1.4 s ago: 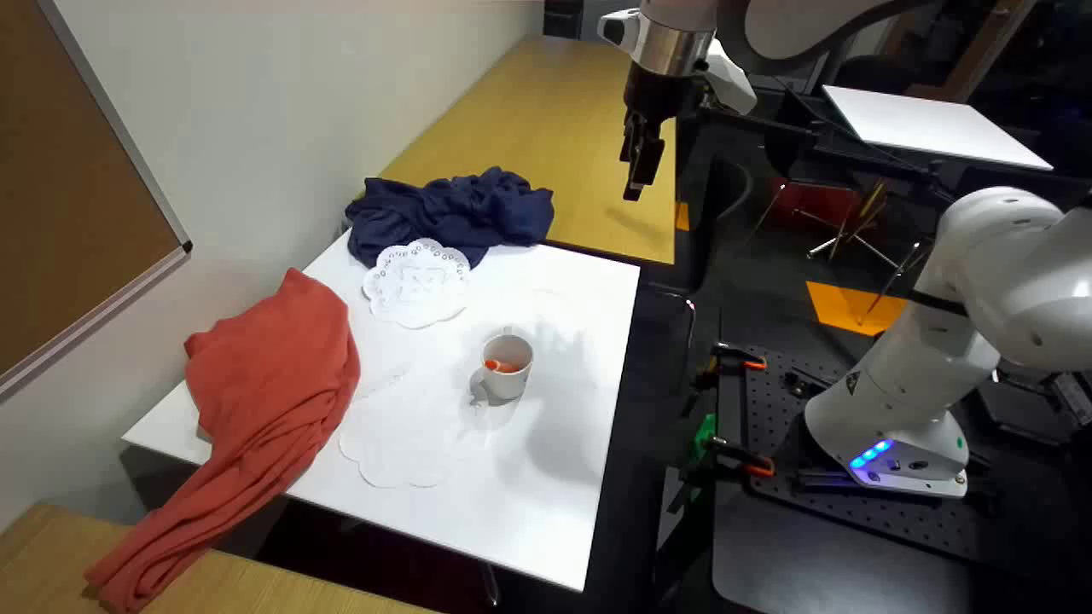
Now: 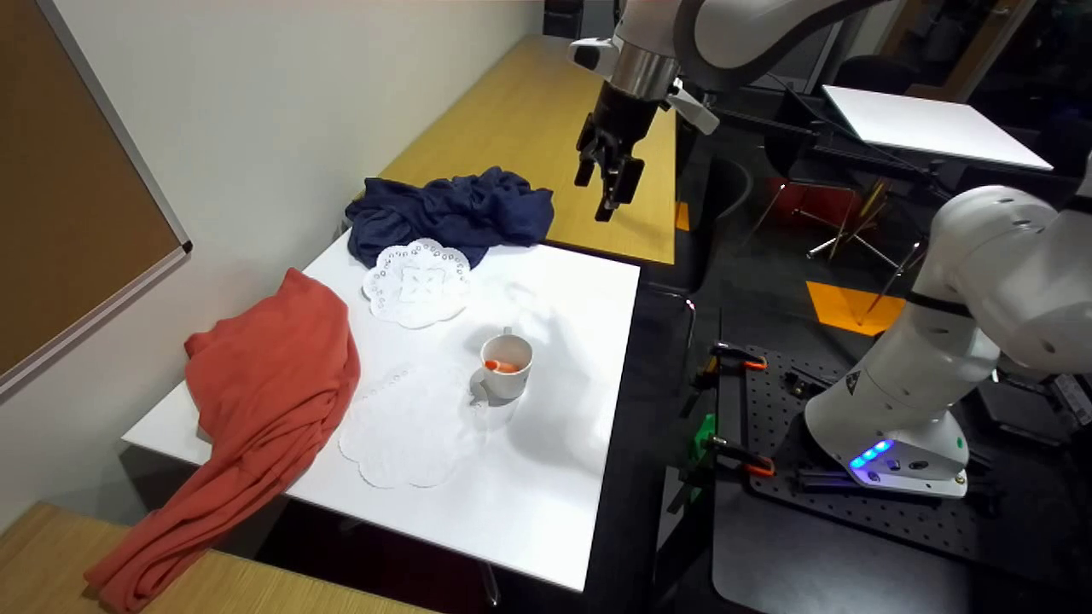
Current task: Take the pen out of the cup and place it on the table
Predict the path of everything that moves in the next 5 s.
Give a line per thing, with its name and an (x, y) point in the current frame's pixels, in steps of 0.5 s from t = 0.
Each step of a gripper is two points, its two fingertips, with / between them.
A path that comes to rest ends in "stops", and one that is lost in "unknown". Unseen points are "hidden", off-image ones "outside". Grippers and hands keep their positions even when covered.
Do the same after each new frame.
gripper: (579, 185)/(599, 218) (543, 221)/(572, 254) (528, 248)/(561, 281) (511, 246)/(551, 278) (490, 254)/(534, 286) (487, 285)/(529, 314) (484, 304)/(521, 331) (488, 323)/(525, 348) (494, 340)/(516, 355) (498, 347)/(517, 360) (496, 354)/(514, 366)

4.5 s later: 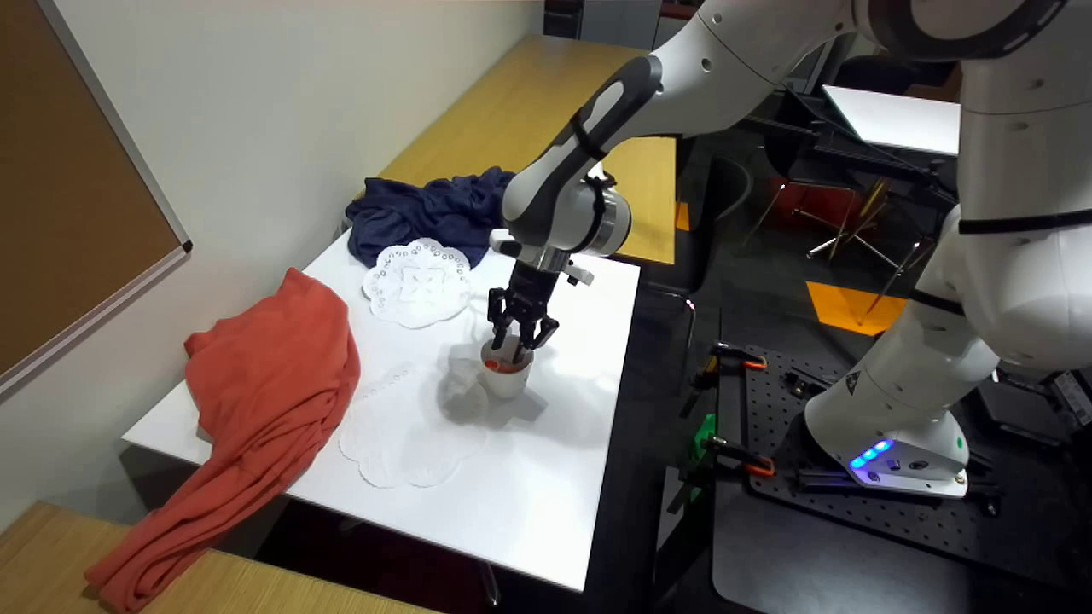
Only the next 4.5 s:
orange pen: (502, 367) (502, 367) (499, 366) (493, 358) (488, 333) (492, 282) (504, 265) (522, 286) (528, 309) (534, 331)
gripper: (498, 348)/(517, 361) (496, 354)/(513, 366) (490, 357)/(504, 366) (488, 359)/(495, 364) (483, 331)/(490, 337) (486, 270)/(491, 278) (500, 259)/(504, 266) (519, 280)/(521, 286) (522, 293)/(525, 303) (514, 276)/(519, 302)

